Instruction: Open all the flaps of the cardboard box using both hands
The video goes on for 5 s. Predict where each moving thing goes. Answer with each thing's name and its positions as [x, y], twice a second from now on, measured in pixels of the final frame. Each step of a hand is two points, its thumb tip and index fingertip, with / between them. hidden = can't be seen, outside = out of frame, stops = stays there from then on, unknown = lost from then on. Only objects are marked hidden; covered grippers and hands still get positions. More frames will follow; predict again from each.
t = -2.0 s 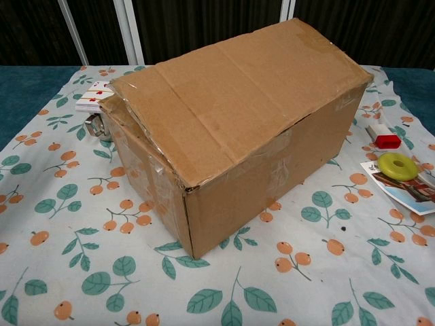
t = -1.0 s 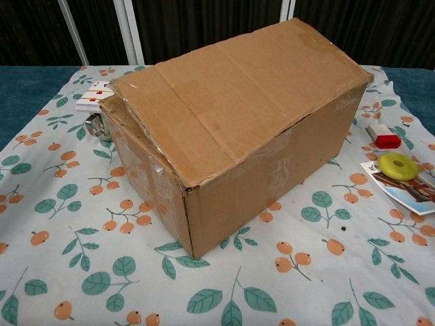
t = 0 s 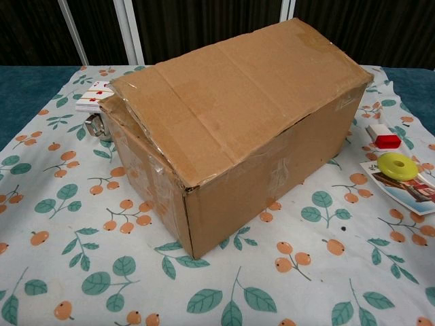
brown cardboard box: [232, 136] [232, 136] [232, 136] [232, 135] [233, 129] [235, 122] [240, 122] [245, 128] [245, 141] [245, 152] [245, 152]
right robot hand: outside [343, 5]/[319, 0] [266, 31]/[240, 30] [260, 36]/[234, 33] [265, 24]/[238, 24] outside outside outside outside outside outside

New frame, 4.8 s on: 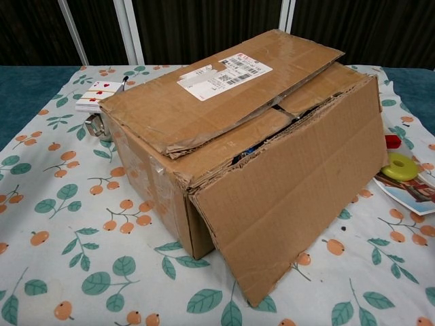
brown cardboard box: [245, 152] [245, 152] [245, 152] [245, 152] [245, 152] [241, 152] [237, 151] [233, 146] [225, 138] [198, 126] [160, 119]
left robot hand: outside [41, 12]/[85, 0] [125, 8]/[175, 12] [221, 48]/[273, 68] [255, 84]/[304, 108] [255, 94]/[299, 119] [250, 94]/[291, 120] [246, 76]/[285, 106] [239, 36]/[272, 66] [235, 0]/[259, 27] outside

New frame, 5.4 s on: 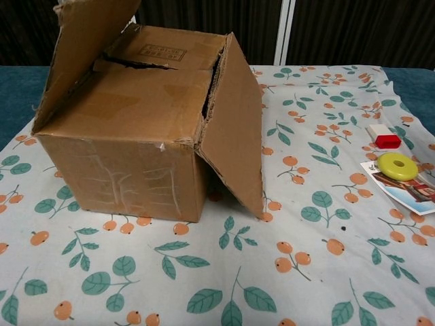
brown cardboard box: [152, 119] [146, 118] [140, 116] [145, 123] [150, 128] stops
right robot hand: outside outside outside outside outside outside [410, 12]/[387, 0] outside [220, 24]/[185, 22] [207, 39]/[173, 40] [202, 51]/[170, 54]

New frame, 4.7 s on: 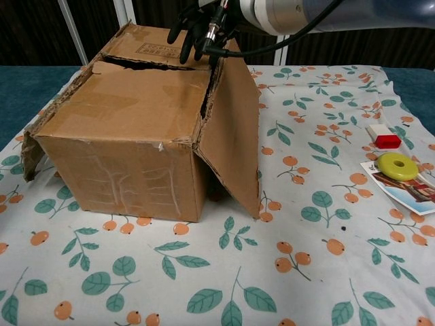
brown cardboard box: [150, 128] [150, 128] [148, 128] [144, 125] [140, 120] [136, 118] [134, 119] [135, 133] [138, 148] stops
right robot hand: [204, 42]/[171, 41] [200, 57]/[170, 62] [194, 52]/[165, 61] [180, 29]/[147, 33] [168, 13]/[128, 8] [167, 10]/[117, 0] [153, 10]/[90, 5] [156, 8]/[87, 14] [261, 5]/[209, 8] [367, 5]/[333, 0] outside

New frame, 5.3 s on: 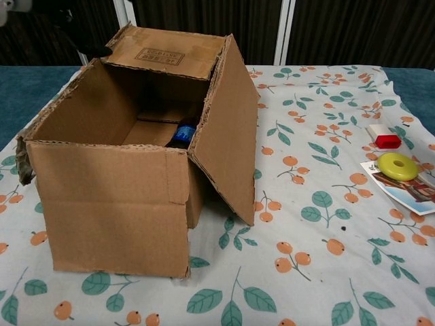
brown cardboard box: [139, 147] [139, 147] [139, 147] [139, 147] [139, 145] [142, 133] [142, 133] [142, 133] [142, 135] stops
left robot hand: [109, 52]/[139, 0] [123, 100]/[160, 67] [130, 122]/[162, 105] [137, 132]/[169, 113] [144, 99]/[183, 75] [160, 49]/[195, 24] [171, 17]/[205, 3] [180, 21]/[210, 0] [171, 26]/[202, 0] [158, 28]/[190, 0] outside

